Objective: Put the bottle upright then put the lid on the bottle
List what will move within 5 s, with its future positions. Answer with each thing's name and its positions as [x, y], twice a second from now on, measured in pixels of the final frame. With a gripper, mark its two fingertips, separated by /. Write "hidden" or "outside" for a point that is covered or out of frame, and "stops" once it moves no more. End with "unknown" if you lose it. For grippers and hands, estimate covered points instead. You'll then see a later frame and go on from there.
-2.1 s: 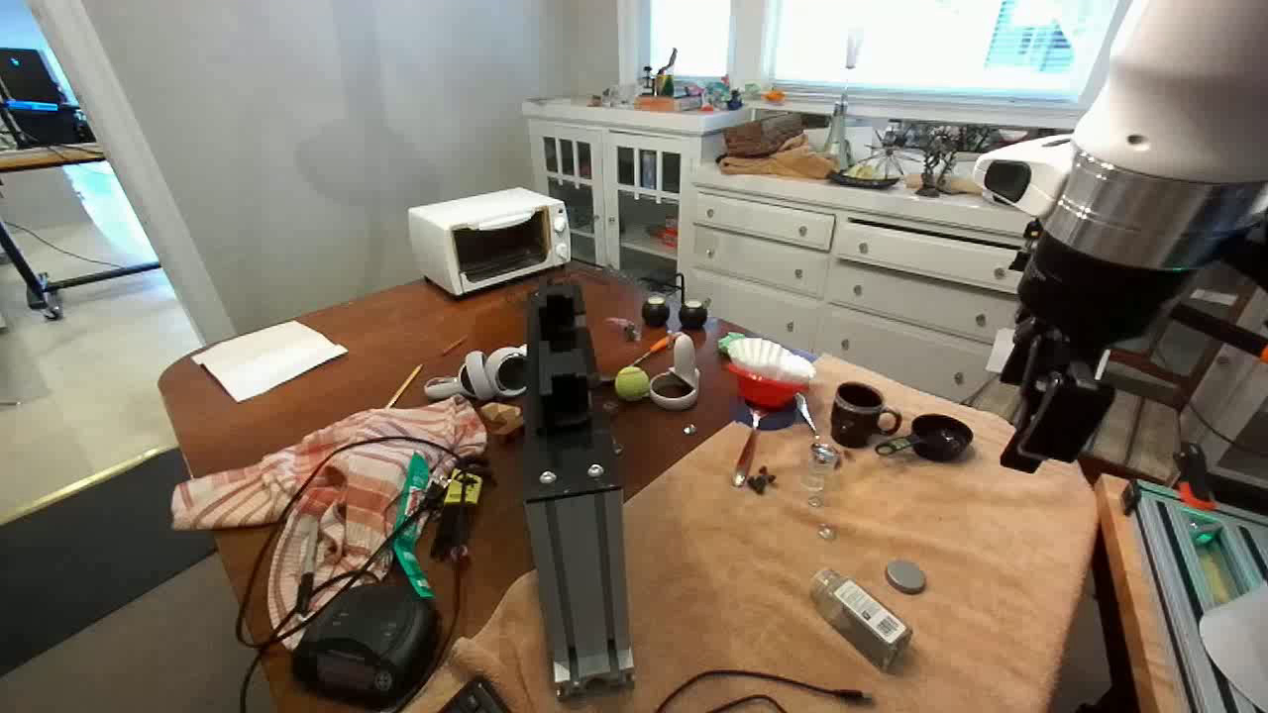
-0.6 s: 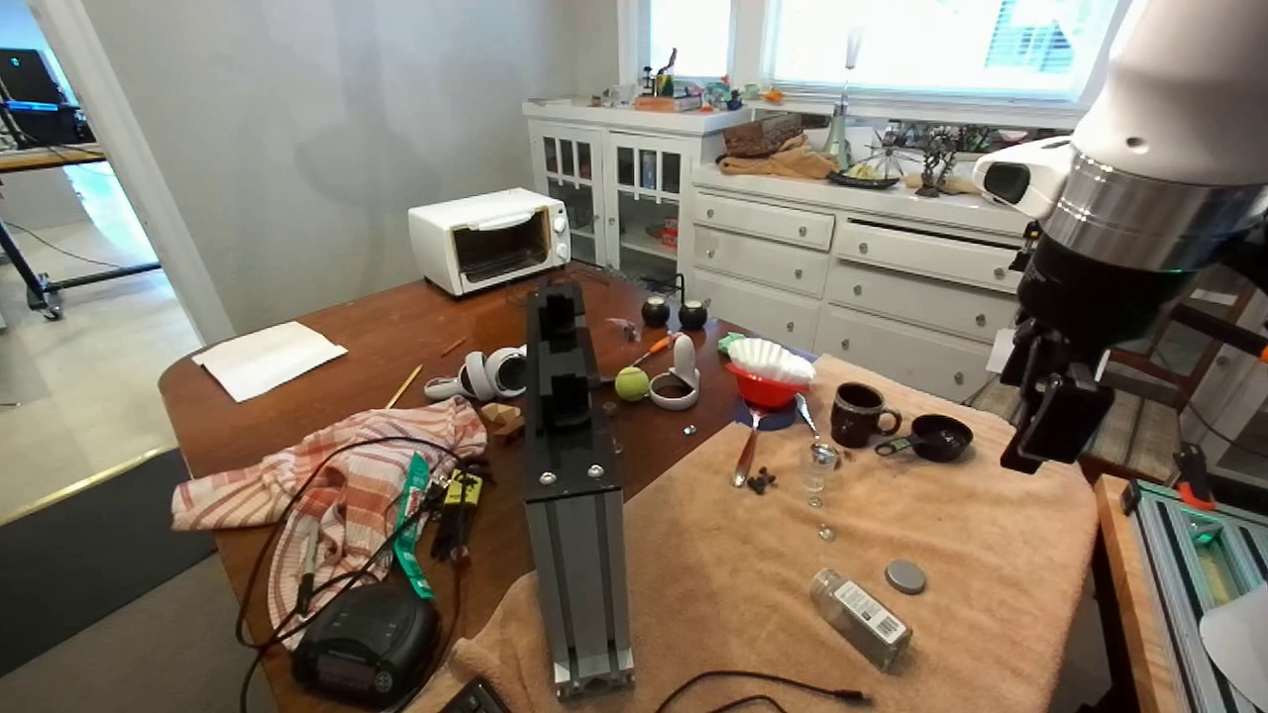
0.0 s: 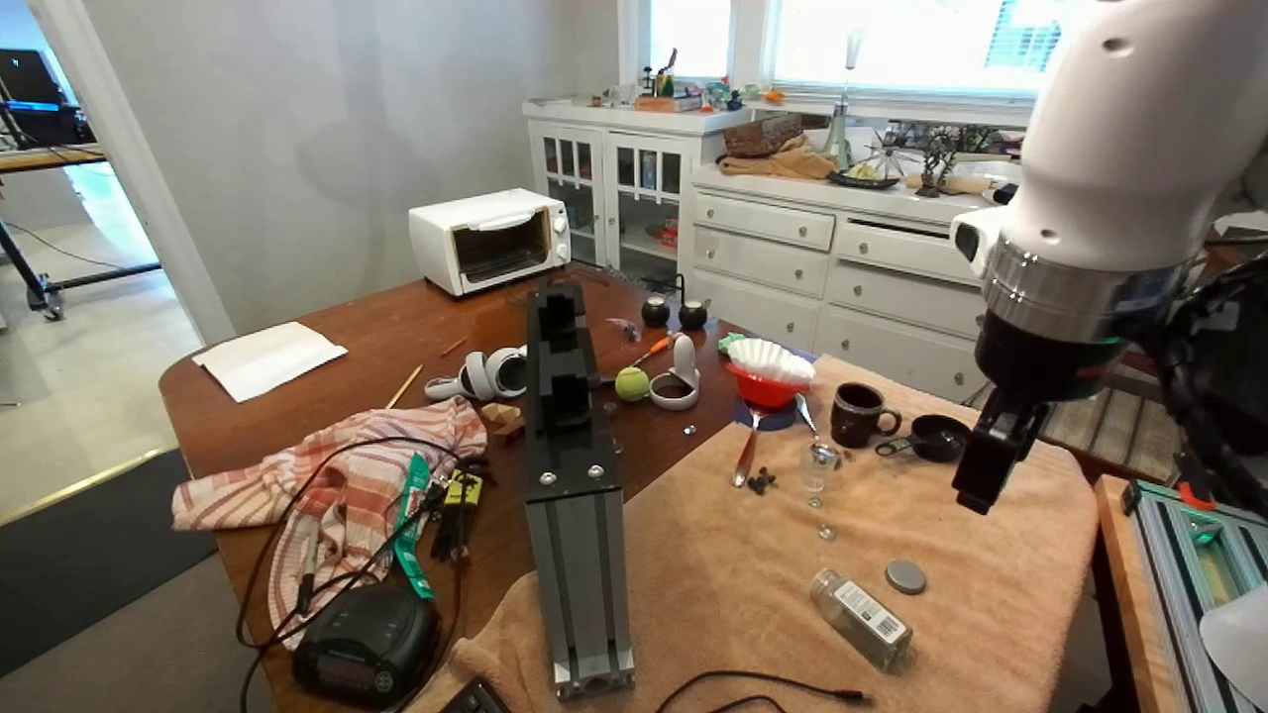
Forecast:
clear bottle with label: [860, 616] [860, 616] [860, 616] [860, 616] [860, 616] [860, 616] [858, 615] [827, 593] [756, 526] [729, 439] [721, 452]
gripper: [1009, 430]/[974, 499] [940, 501]/[896, 553] [901, 558]/[864, 608] [886, 572]/[852, 620] [869, 576]/[830, 618] [866, 582]/[824, 620] [852, 593]/[827, 612] [828, 582]/[803, 600] [749, 504]/[722, 519] [734, 420]/[706, 427] [722, 415]/[690, 421]

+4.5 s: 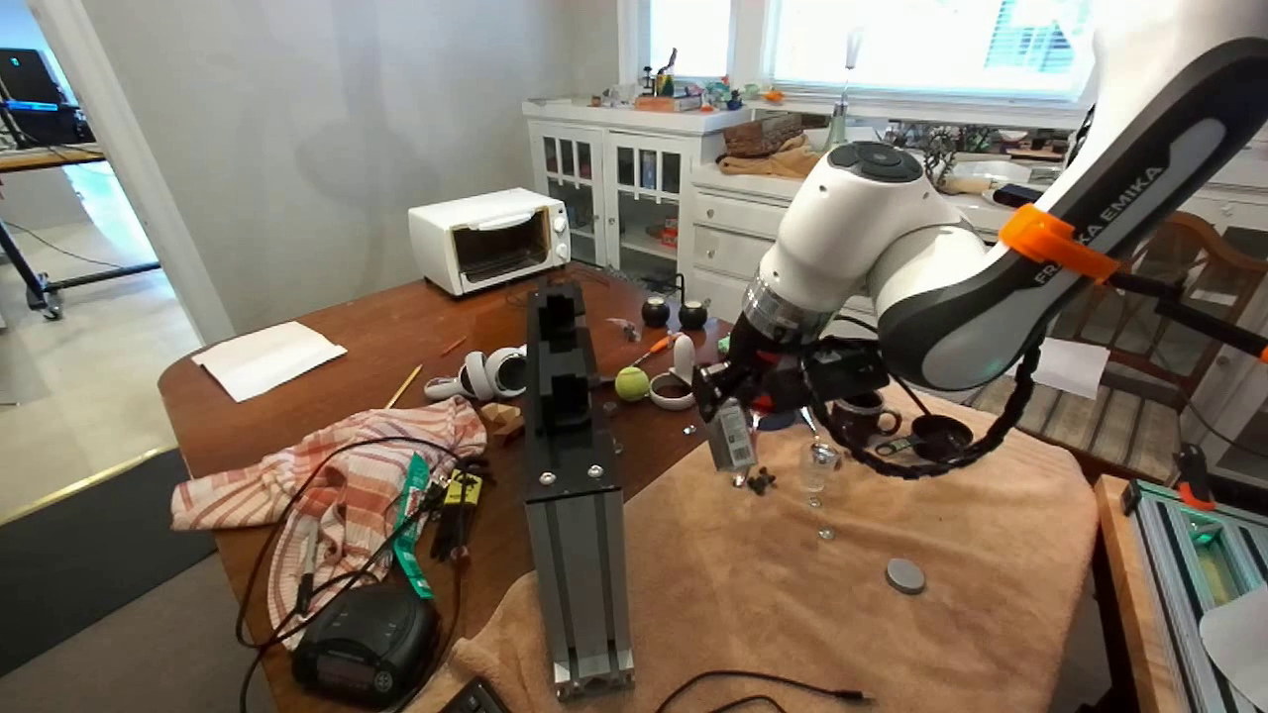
clear bottle with label: [727, 434] [721, 453] [715, 470] [710, 472] [705, 475] [705, 478] [703, 471] hidden hidden hidden hidden
gripper: [734, 413]/[705, 421] [721, 419]/[689, 425] [724, 441]/[692, 449] [715, 441]/[682, 447] [714, 439]/[682, 445] [712, 455]/[680, 459] [720, 446]/[688, 447] [737, 445]/[705, 445] [739, 455]/[707, 453] [744, 463]/[702, 461] [754, 463]/[691, 459]

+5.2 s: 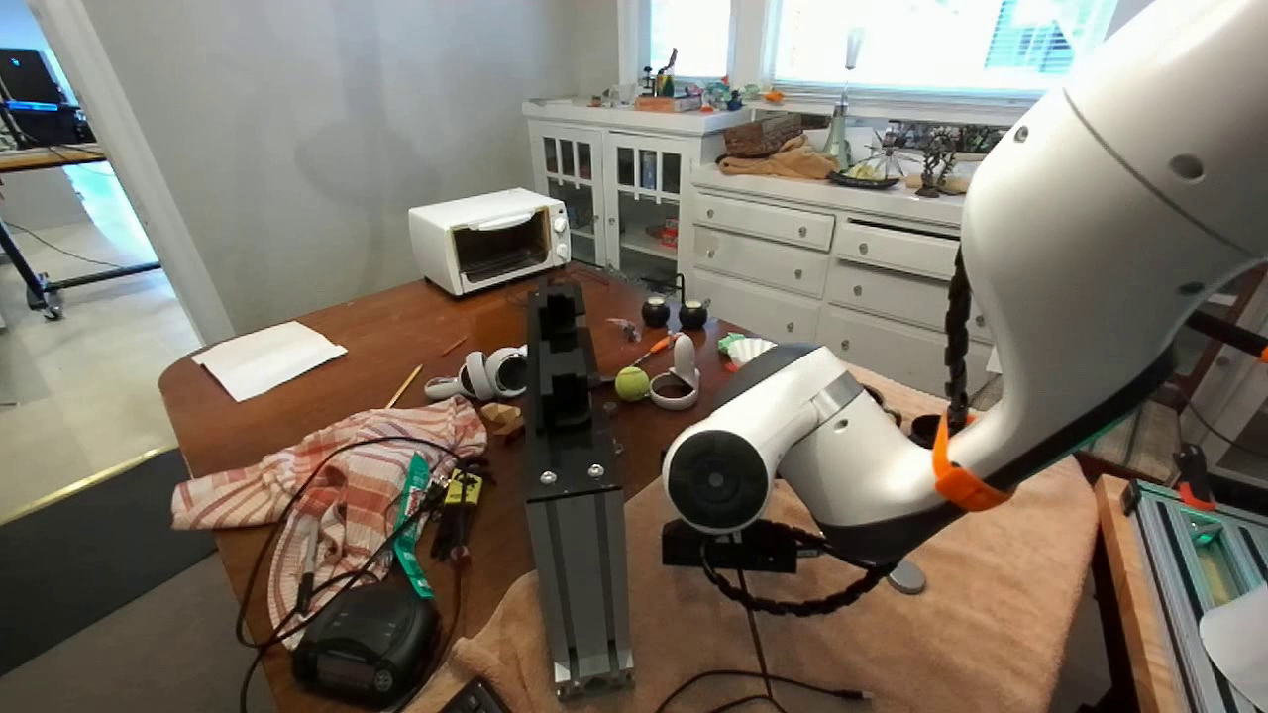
gripper: [752, 462]/[687, 460] [818, 415]/[746, 429] [813, 416]/[747, 453] [802, 426]/[748, 476] [815, 426]/[783, 491] [861, 436]/[842, 498] [874, 442]/[860, 505] [877, 454]/[880, 519] [909, 499]/[931, 562] [917, 559]/[932, 626] [888, 535]/[893, 597]

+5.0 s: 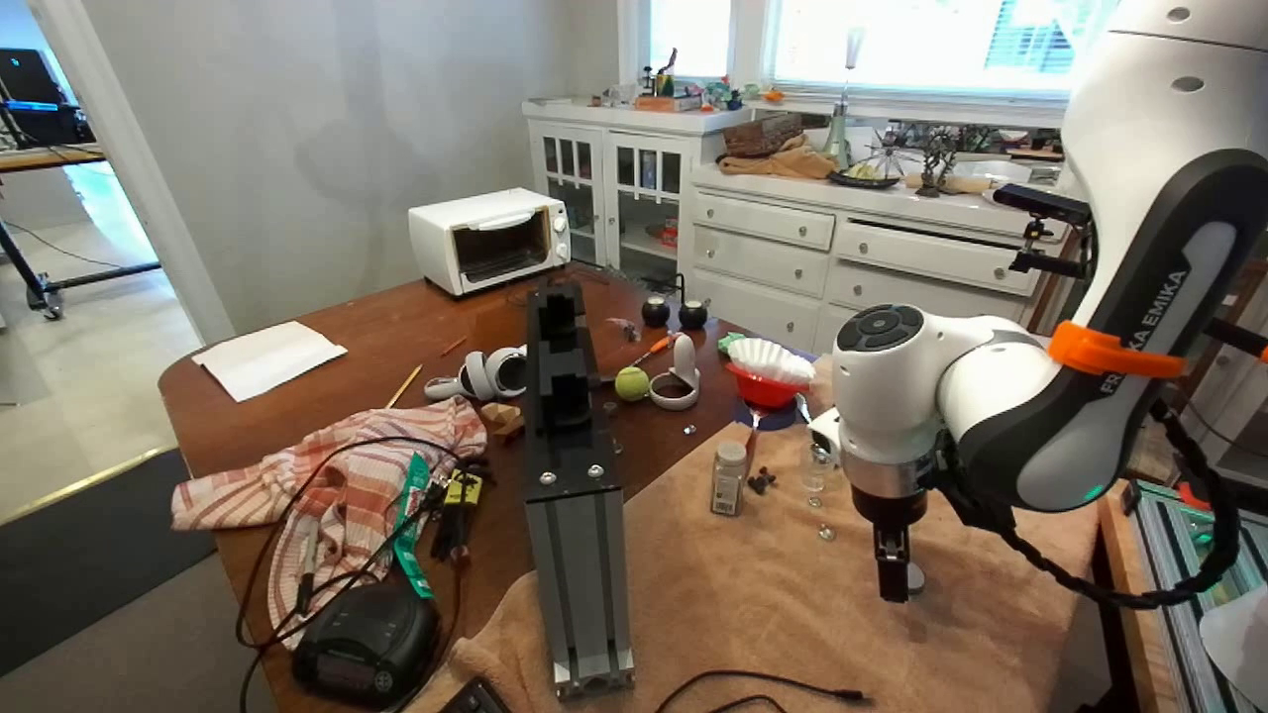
gripper: [888, 535]/[893, 597] [902, 535]/[901, 597] [904, 551]/[903, 599] [904, 556]/[903, 601] [906, 544]/[908, 606] [906, 551]/[911, 607] [903, 556]/[909, 608] [903, 554]/[911, 615] [901, 553]/[908, 609] stops

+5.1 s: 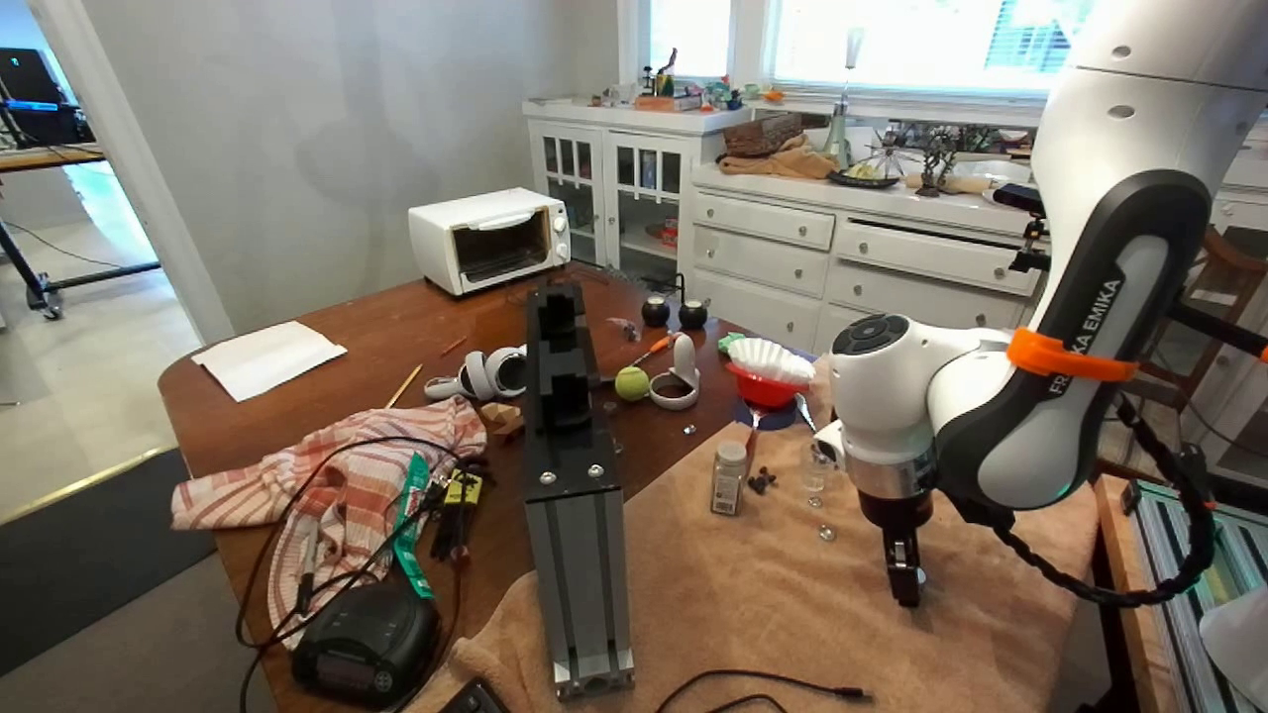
round gray lid: [905, 576] [905, 576] [904, 574] [893, 559] [861, 518] [829, 477] [803, 454] [753, 417] [738, 388] [745, 404] [744, 419]
gripper: [903, 558]/[908, 601] [901, 553]/[909, 607] [902, 564]/[908, 594] [893, 558]/[901, 590] [842, 495]/[852, 531] [792, 427]/[797, 462] [787, 426]/[791, 461] [723, 404]/[728, 436] [730, 361]/[738, 390] [734, 375]/[741, 403] [732, 420]/[739, 446]

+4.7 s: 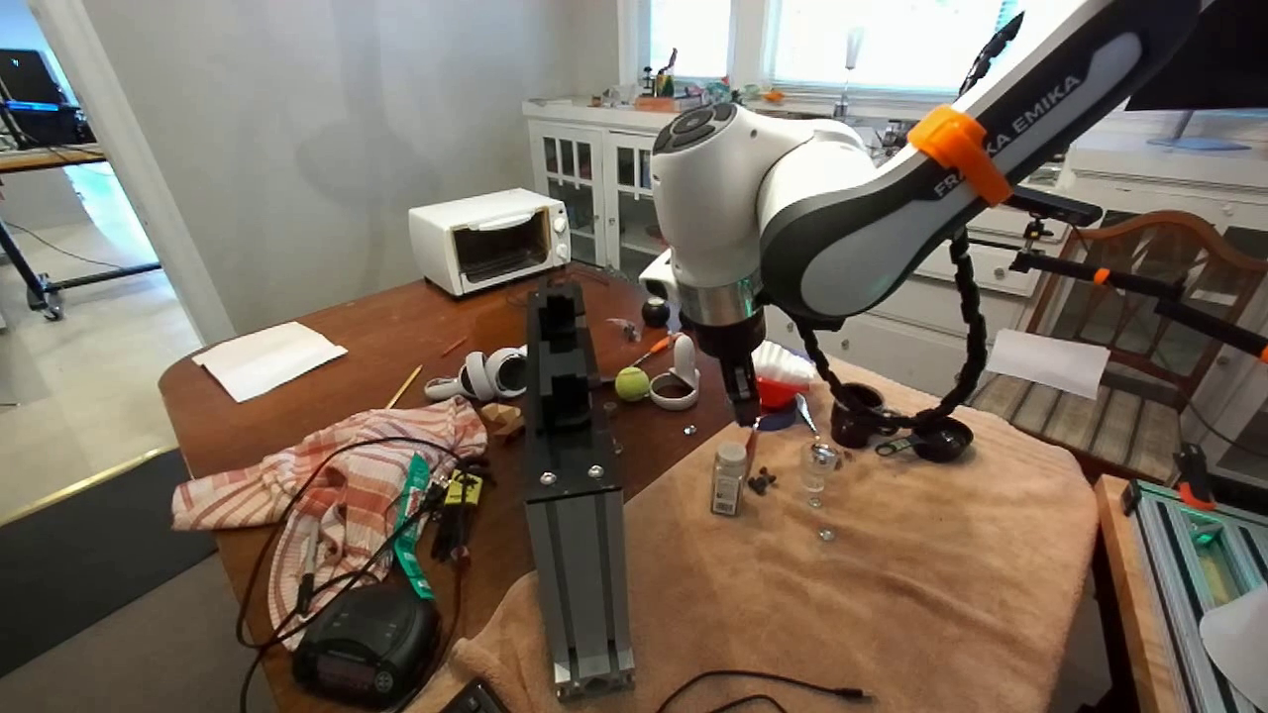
round gray lid: [747, 412] [743, 423] [739, 434] [743, 438] [738, 442] [733, 448] stops
gripper: [739, 392]/[746, 420] [729, 422]/[736, 449] [732, 415]/[739, 443] [739, 418]/[746, 446] [733, 425]/[740, 452] [730, 430]/[737, 457] [732, 432]/[738, 458] [728, 432]/[734, 458] [730, 435]/[735, 461] [730, 436]/[735, 461] [730, 429]/[737, 475]

